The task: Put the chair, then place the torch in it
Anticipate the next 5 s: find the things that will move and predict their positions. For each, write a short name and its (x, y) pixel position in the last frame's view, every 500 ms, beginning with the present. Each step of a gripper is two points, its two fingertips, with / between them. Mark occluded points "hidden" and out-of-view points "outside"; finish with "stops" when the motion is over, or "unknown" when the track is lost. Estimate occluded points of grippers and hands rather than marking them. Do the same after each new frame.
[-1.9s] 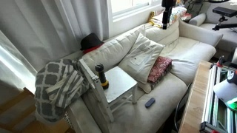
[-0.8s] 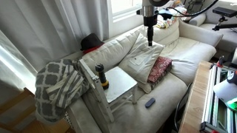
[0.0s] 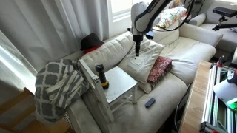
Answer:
gripper: (138, 50)/(138, 56) (138, 49)/(137, 55) (137, 51)/(135, 57) (135, 56)/(133, 62) (135, 60)/(132, 66) (134, 61)/(131, 66) (133, 63)/(131, 66) (133, 64)/(132, 65) (133, 62)/(133, 63) (138, 58)/(138, 58) (138, 51)/(138, 52)

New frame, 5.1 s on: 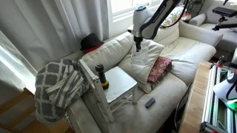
gripper: (137, 51)/(137, 52) (139, 52)/(141, 54) (140, 56)/(143, 62) (137, 58)/(139, 64) (137, 61)/(138, 63) (136, 62)/(137, 63) (136, 61)/(137, 62) (136, 58)/(136, 59) (135, 55)/(135, 56) (135, 54)/(136, 55) (134, 52)/(135, 53)

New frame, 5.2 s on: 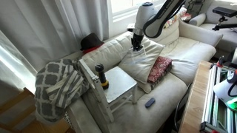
clear plastic container: (136, 54) (133, 56) (130, 55) (125, 52) (122, 56) (123, 60) (125, 66) (125, 67) (125, 68) (126, 70) (120, 71)
gripper: (134, 51)/(135, 52) (132, 49)/(132, 50) (129, 46)/(130, 47) (123, 41)/(124, 42) (121, 45)/(121, 46) (121, 51)/(122, 53) (128, 64)/(129, 65) (130, 66)/(132, 67) (127, 66)/(130, 68) (123, 62)/(131, 68) (117, 59)/(125, 67)

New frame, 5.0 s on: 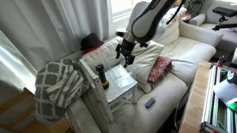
black and yellow torch: (102, 76) (102, 76) (102, 76) (102, 76) (102, 76) (102, 76) (101, 74) (99, 68) (102, 55) (107, 51) (108, 50)
gripper: (117, 59)/(125, 67) (117, 57)/(124, 65) (110, 57)/(116, 64) (103, 63)/(109, 69) (100, 65)/(104, 71) (98, 67)/(102, 72) (97, 68)/(99, 71) (95, 59)/(97, 62) (98, 45)/(100, 47) (108, 43)/(111, 45) (111, 44)/(114, 45)

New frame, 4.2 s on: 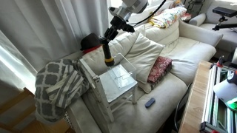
clear plastic container: (120, 71) (120, 71) (120, 71) (120, 71) (120, 71) (120, 71) (120, 71) (118, 68) (117, 67) stops
black and yellow torch: (107, 52) (107, 51) (108, 50) (112, 51) (119, 60) (122, 68) (121, 69) (117, 67) (112, 65) stops
gripper: (103, 43)/(106, 45) (110, 44)/(113, 45) (110, 43)/(113, 44) (108, 40)/(110, 42) (117, 51)/(120, 53) (119, 60)/(121, 62) (117, 61)/(119, 63) (116, 58)/(118, 61) (116, 56)/(119, 60) (118, 57)/(121, 62) (120, 65)/(125, 69)

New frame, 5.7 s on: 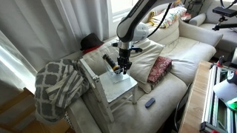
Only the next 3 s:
clear plastic container: (116, 66) (115, 70) (115, 72) stops
black and yellow torch: (112, 64) (110, 68) (109, 69) stops
gripper: (122, 72)/(125, 74) (123, 76)/(124, 76) (123, 77)/(124, 78) (120, 74)/(125, 76) (118, 54)/(125, 58) (122, 35)/(124, 38) (128, 23)/(127, 24)

